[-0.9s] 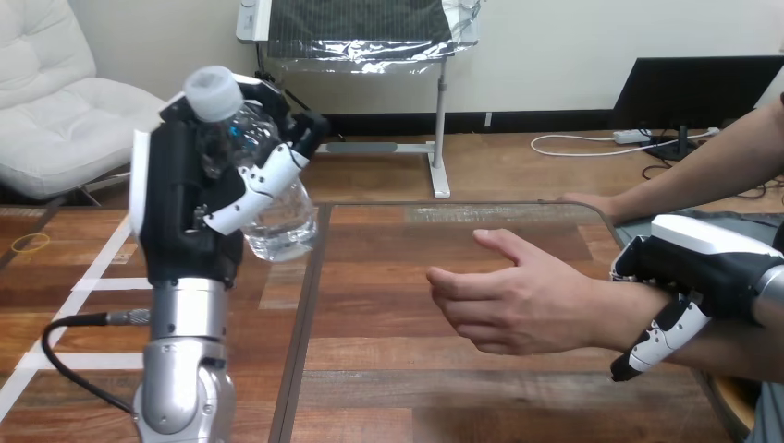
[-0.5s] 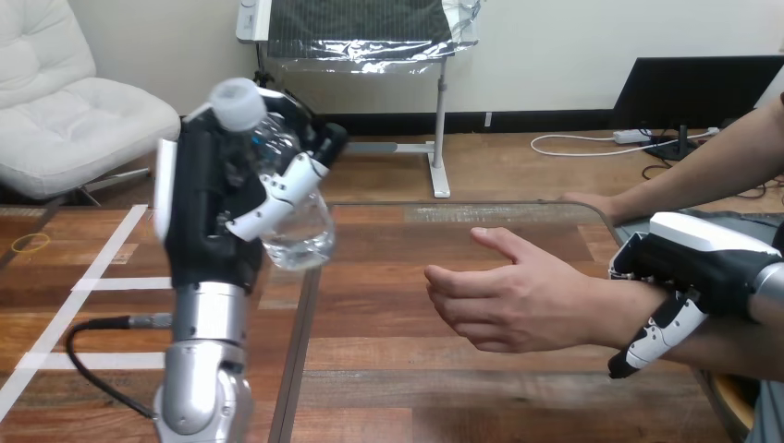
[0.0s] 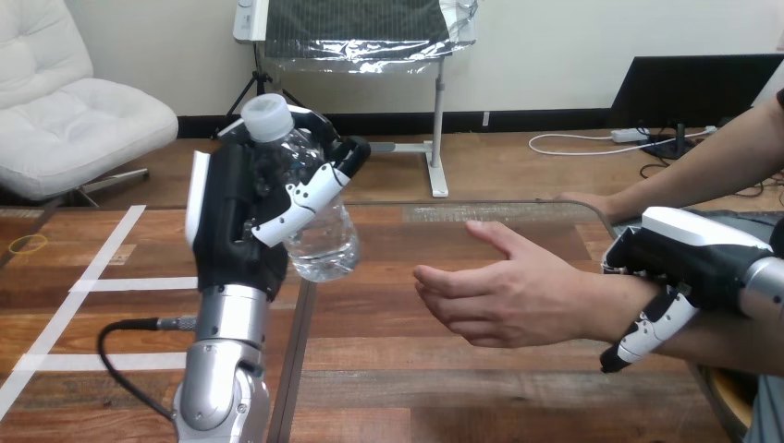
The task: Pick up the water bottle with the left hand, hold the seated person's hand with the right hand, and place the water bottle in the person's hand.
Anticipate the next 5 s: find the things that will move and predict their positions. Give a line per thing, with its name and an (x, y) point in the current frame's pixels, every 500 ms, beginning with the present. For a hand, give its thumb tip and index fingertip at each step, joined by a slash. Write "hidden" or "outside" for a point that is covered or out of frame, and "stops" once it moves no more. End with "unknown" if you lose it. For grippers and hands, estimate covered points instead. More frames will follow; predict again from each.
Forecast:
clear water bottle with white cap: (303, 193) (318, 197) (338, 198) (357, 200) (374, 199) (381, 192) (388, 187) (394, 190) (406, 194) (427, 199) (431, 204)
left robot hand: (361, 143)/(330, 130) (371, 144)/(341, 131) (393, 150)/(362, 134) (414, 155)/(384, 136) (433, 158)/(404, 137) (443, 153)/(413, 131) (451, 151)/(421, 127) (458, 157)/(428, 131) (472, 164)/(443, 128) (495, 174)/(472, 100) (474, 162)/(464, 89)
right robot hand: (605, 366)/(606, 268) (589, 356)/(592, 258) (566, 351)/(569, 254) (544, 347)/(546, 250) (525, 343)/(527, 247) (521, 344)/(522, 249) (518, 345)/(519, 250) (519, 346)/(520, 250) (519, 346)/(519, 253) (506, 341)/(513, 257) (498, 329)/(509, 253)
person's left hand: (467, 225)/(414, 270) (459, 208)/(396, 269) (445, 205)/(378, 275) (431, 202)/(361, 281) (420, 199)/(349, 284) (425, 199)/(361, 269) (428, 198)/(370, 260) (433, 202)/(375, 261) (444, 208)/(385, 264) (465, 218)/(399, 266) (470, 221)/(401, 262)

